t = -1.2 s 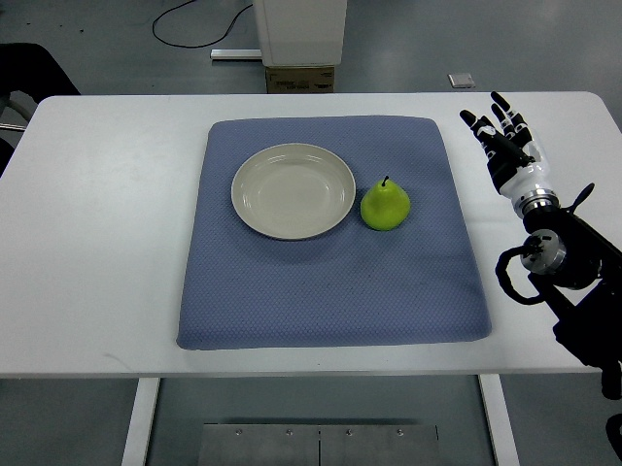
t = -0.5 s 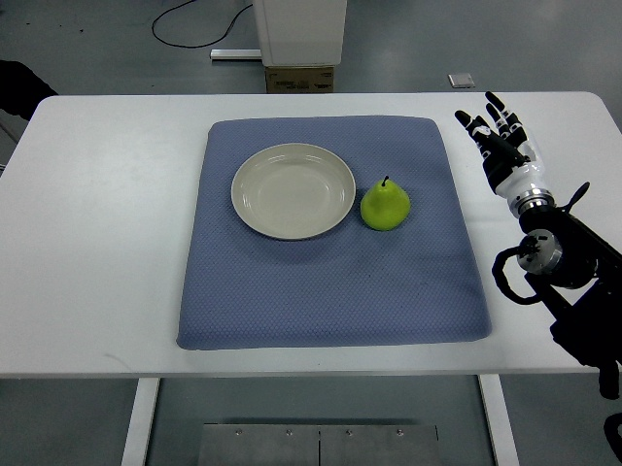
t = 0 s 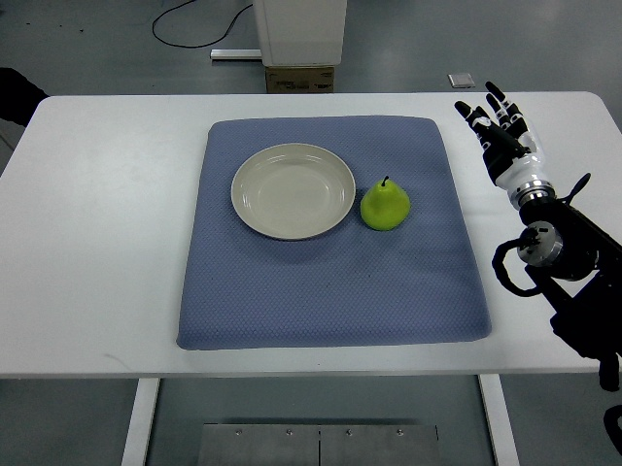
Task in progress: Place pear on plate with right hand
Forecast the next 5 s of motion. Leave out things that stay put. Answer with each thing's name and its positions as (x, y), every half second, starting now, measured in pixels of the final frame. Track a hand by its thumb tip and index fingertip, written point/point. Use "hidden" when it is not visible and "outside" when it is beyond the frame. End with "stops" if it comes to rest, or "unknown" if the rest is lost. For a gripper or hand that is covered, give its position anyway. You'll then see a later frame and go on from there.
right robot hand: (457, 103)/(487, 84) (458, 93)/(490, 72) (454, 84)/(485, 61) (439, 73)/(467, 44) (419, 63)/(445, 27) (388, 103)/(410, 52) (377, 137)/(396, 82) (372, 170)/(388, 113) (367, 200)/(380, 142) (365, 218)/(375, 160) (364, 224)/(374, 168)

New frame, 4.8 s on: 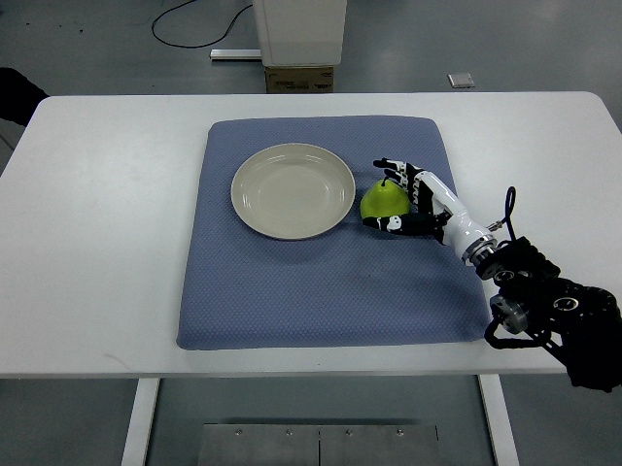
green pear: (385, 205) (383, 206) (381, 208) (375, 164) (337, 128) (289, 131) (298, 161) (305, 183) (307, 185) (314, 195) (314, 195)
right robot hand: (363, 221)/(374, 163) (364, 228)/(373, 174) (367, 218)/(374, 176) (361, 173)/(370, 129) (323, 139)/(331, 91) (274, 144)/(279, 93) (281, 173)/(284, 126) (287, 196)/(289, 152) (289, 198)/(291, 152) (291, 209)/(295, 149) (291, 197)/(297, 137)

